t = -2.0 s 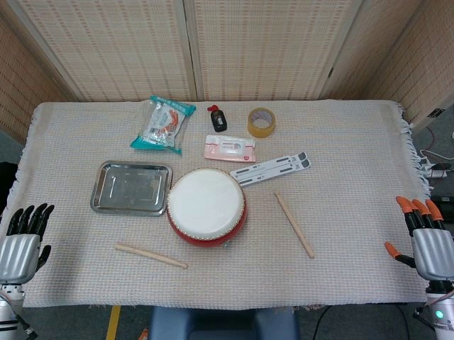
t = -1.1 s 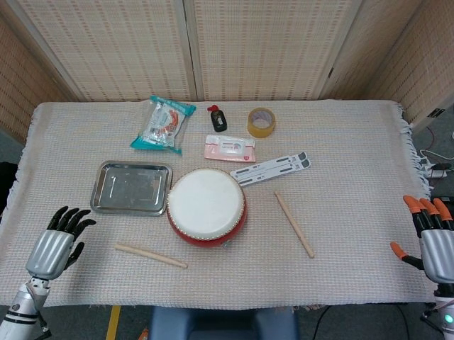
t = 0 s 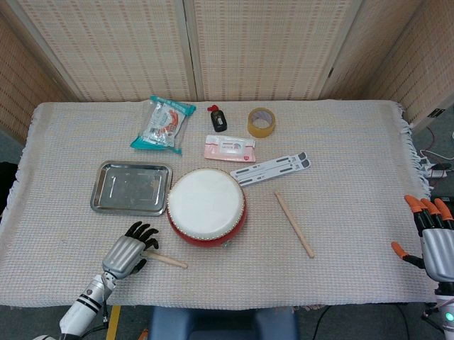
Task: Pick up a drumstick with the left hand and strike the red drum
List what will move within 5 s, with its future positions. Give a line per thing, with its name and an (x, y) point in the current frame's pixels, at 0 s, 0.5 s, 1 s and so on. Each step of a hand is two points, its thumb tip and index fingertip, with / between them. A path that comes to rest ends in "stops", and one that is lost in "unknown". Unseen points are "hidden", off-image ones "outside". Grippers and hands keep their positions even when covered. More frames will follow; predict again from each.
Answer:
wooden drumstick: (151, 256) (151, 256) (150, 256) (150, 256) (154, 253) (150, 244) (131, 237) (117, 233) (115, 231) (112, 227) (121, 223)
left robot hand: (145, 261)/(157, 247) (152, 263)/(162, 253) (155, 262)/(165, 254) (156, 261)/(164, 255) (156, 259)/(164, 255) (150, 251)/(157, 247) (132, 242)/(135, 234) (117, 237)/(119, 229) (115, 234)/(123, 226) (119, 228)/(127, 219) (131, 229)/(136, 221)

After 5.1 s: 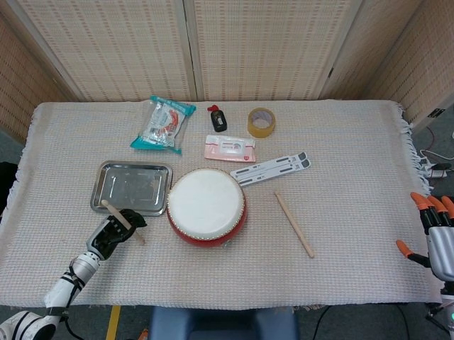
wooden drumstick: (123, 222) (133, 222) (131, 227) (137, 232) (139, 235) (134, 236) (128, 237) (129, 243) (130, 249) (133, 249) (129, 248)
left robot hand: (133, 229)/(138, 222) (139, 232)/(144, 226) (138, 236)/(144, 229) (146, 244)/(150, 237) (149, 254)/(152, 245) (149, 257)/(149, 247) (148, 258)/(146, 248) (150, 262)/(145, 252) (153, 272)/(147, 260) (152, 271)/(145, 261) (145, 259)/(140, 256)

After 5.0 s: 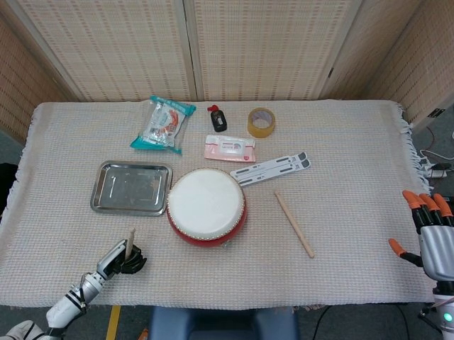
wooden drumstick: (129, 248) (118, 225) (131, 200) (159, 187) (165, 186) (162, 188) (165, 185) stops
left robot hand: (145, 259)/(140, 256) (129, 231)/(128, 226) (133, 210)/(138, 199) (160, 202)/(164, 191) (164, 200)/(170, 188) stops
right robot hand: (391, 240)/(404, 191) (394, 233)/(407, 184) (395, 228)/(407, 179) (397, 229)/(410, 180) stops

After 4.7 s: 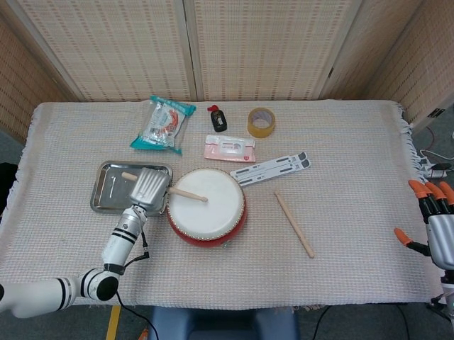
wooden drumstick: (165, 187) (167, 186) (165, 188) (165, 186) (164, 185) (163, 187) (154, 183) (135, 172) (133, 176) (135, 180) (139, 183)
left robot hand: (163, 202)/(169, 190) (168, 199)/(174, 188) (163, 202)/(170, 191) (165, 199)/(171, 188) (163, 198)/(170, 187) (162, 200)/(168, 189) (153, 197)/(158, 185) (133, 186)/(139, 174) (132, 187)/(137, 176) (136, 187)/(144, 166) (135, 188)/(144, 155)

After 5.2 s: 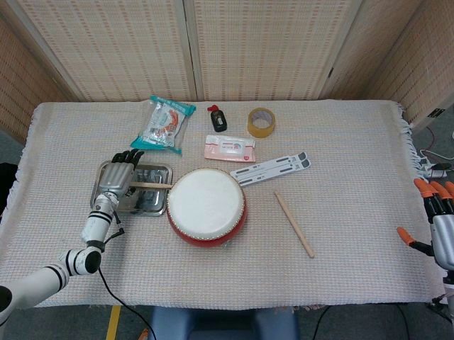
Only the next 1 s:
left robot hand: (134, 189)/(143, 152) (101, 182)/(101, 147) (62, 226)/(61, 191)
right robot hand: (399, 229)/(416, 180) (401, 230)/(417, 180) (382, 240)/(393, 192)

